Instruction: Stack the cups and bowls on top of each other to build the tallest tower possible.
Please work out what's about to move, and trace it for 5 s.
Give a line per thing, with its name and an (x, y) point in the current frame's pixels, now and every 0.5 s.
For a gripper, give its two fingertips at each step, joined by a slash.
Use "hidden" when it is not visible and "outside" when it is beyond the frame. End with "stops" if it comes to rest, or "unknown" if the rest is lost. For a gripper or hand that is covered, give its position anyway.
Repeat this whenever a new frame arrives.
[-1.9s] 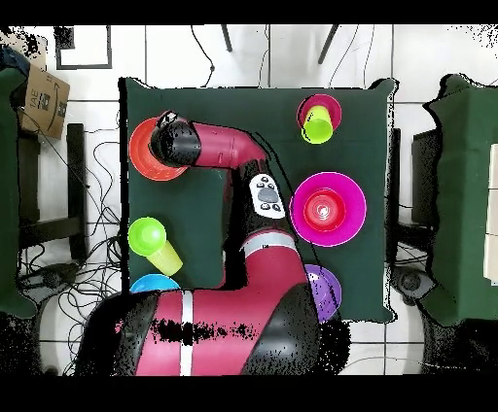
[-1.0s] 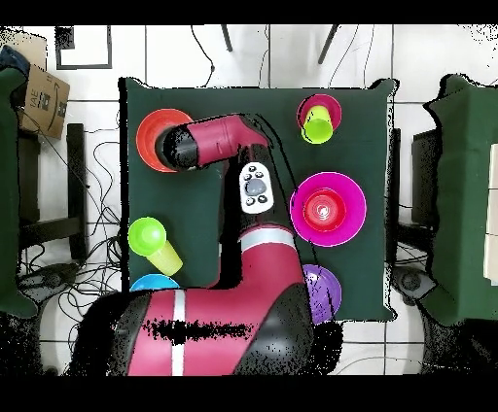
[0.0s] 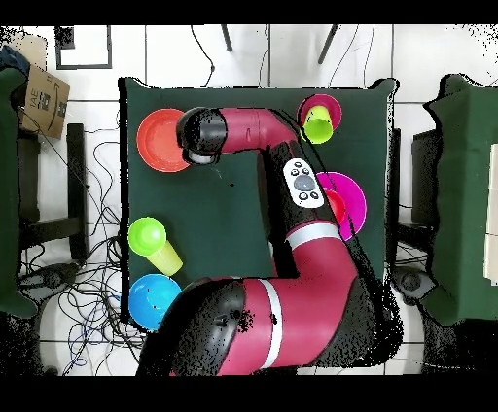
orange bowl: (168, 140) (168, 140) (168, 140) (168, 140) (168, 140) (174, 143) (180, 145) (184, 144) (180, 149) (171, 155) (166, 158)
gripper: (192, 140)/(207, 143) (162, 151)/(178, 153) (158, 155)/(173, 157) (158, 156)/(174, 158) (165, 158)/(180, 159) (185, 147)/(200, 148) (207, 139)/(222, 140) (216, 138)/(230, 139) (206, 136)/(220, 139) (189, 142)/(203, 146) (183, 148)/(197, 153)

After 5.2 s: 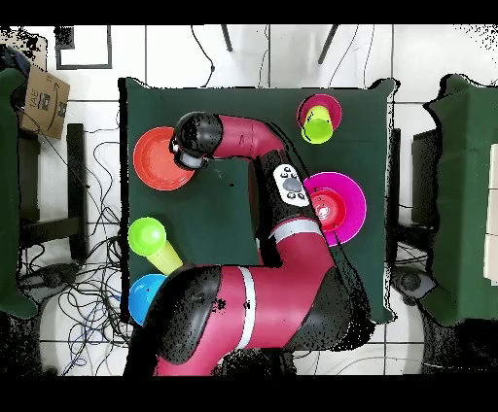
orange bowl: (164, 159) (164, 159) (161, 156) (160, 155) (160, 157) (160, 161) (161, 157) (171, 145) (201, 146) (242, 160) (248, 172)
gripper: (182, 150)/(196, 155) (184, 160)/(196, 164) (189, 156)/(189, 157) (187, 154)/(188, 154) (186, 159)/(186, 159) (183, 168)/(183, 168) (186, 161)/(186, 161) (195, 150)/(195, 150) (241, 148)/(241, 148) (280, 169)/(280, 169) (281, 178)/(281, 178)

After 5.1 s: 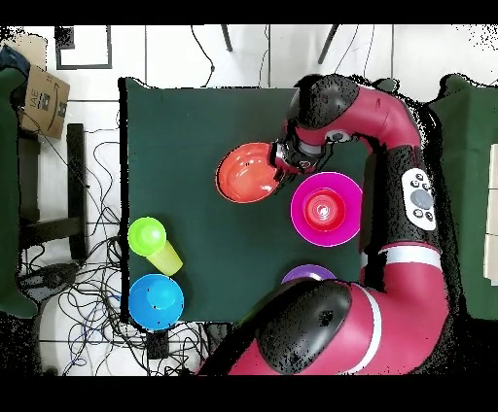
orange bowl: (248, 173) (254, 176) (277, 182) (301, 181) (312, 181) (312, 189) (312, 201) (318, 208) (324, 210) (328, 212) (328, 211)
gripper: (280, 179)/(280, 179) (288, 181)/(288, 181) (315, 184)/(315, 184) (337, 176)/(337, 176) (343, 173)/(343, 173) (337, 185)/(337, 185) (335, 192)/(335, 192) (339, 194)/(339, 194) (343, 193)/(343, 193) (337, 192)/(348, 188) (335, 190)/(346, 185)

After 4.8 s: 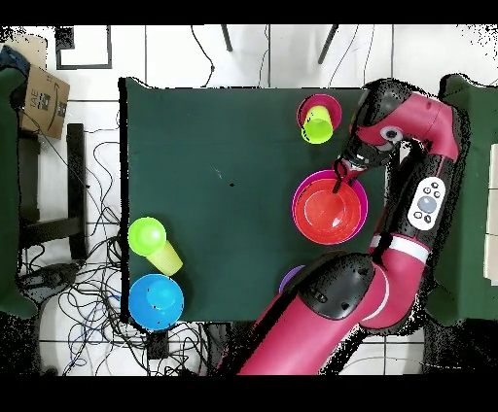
gripper: (336, 191)/(346, 186) (337, 189)/(348, 184) (353, 189)/(364, 185) (361, 179)/(373, 174) (350, 126)/(364, 119) (341, 111)/(357, 109) (324, 130)/(340, 132) (320, 131)/(335, 133) (319, 136)/(335, 138) (320, 130)/(335, 132) (325, 127)/(340, 131)

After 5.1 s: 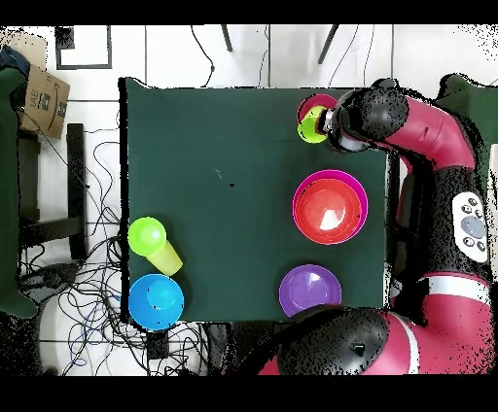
lime green cup: (314, 124) (314, 124) (318, 119) (308, 119) (247, 142) (224, 152) stops
small pink bowl: (319, 115) (319, 115) (317, 114) (307, 116) (271, 125) (271, 109) stops
red cup: hidden hidden hidden hidden (299, 121) (301, 115) (302, 110) (302, 111) hidden hidden (302, 111)
gripper: (326, 127)/(341, 131) (332, 122)/(347, 128) (338, 111)/(353, 116) (326, 111)/(341, 117) (307, 133)/(321, 139) (299, 145)/(313, 152) (298, 145)/(312, 152) (294, 133)/(308, 140) (285, 116)/(299, 122) (278, 105)/(292, 113) (284, 109)/(297, 117)

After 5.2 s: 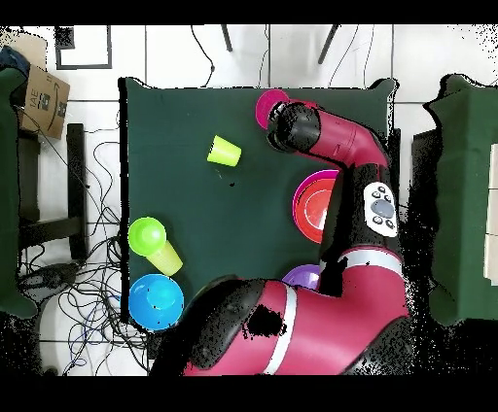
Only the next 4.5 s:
lime green cup: (224, 152) (224, 152) (224, 152) (224, 152) (223, 153) (220, 162) (215, 194) (219, 221) (233, 246) (250, 264)
small pink bowl: (273, 110) (273, 110) (271, 112) (269, 114) (258, 122) (238, 138) (212, 151) (214, 153) (226, 164) hidden
red cup: (302, 111) (302, 111) (303, 112) (304, 112) (303, 116) (303, 123) (303, 129) stops
gripper: (286, 115)/(298, 123) (280, 118)/(292, 126) (281, 123)/(287, 127) (282, 121)/(282, 121) (272, 135)/(272, 135) (239, 159)/(239, 159) (225, 164)/(225, 164) (231, 168)/(231, 168) (227, 165)/(238, 176) (227, 165)/(238, 176)

